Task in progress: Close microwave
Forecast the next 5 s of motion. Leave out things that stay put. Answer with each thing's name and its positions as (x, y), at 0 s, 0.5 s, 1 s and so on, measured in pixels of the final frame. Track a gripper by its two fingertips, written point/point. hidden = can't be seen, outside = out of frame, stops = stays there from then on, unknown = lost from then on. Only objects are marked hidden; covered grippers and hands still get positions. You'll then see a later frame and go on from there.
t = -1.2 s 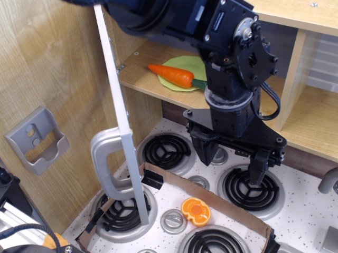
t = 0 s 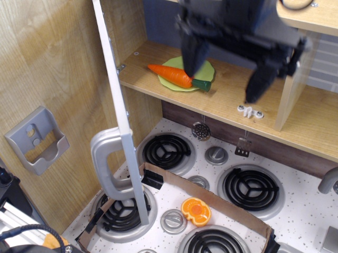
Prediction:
gray microwave door: (117, 101) (117, 101) (117, 101) (117, 101) (120, 100) (139, 95) (164, 82) (186, 67) (193, 61) stops
black robot gripper: (190, 74)/(251, 102) (135, 108)/(199, 136) (79, 142)/(147, 170) (78, 174)/(143, 201) (110, 185)/(168, 210) (121, 172)/(174, 196) (153, 151)/(204, 174) (189, 129)/(237, 152) (209, 114)/(254, 137) (224, 94)/(265, 115) (240, 79)/(279, 100)

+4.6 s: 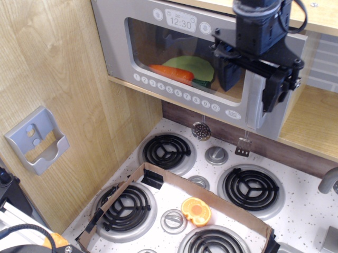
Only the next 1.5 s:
black robot gripper: (226, 91)/(267, 111) (243, 77)/(282, 97) (248, 73)/(286, 94) (243, 92)/(287, 115)

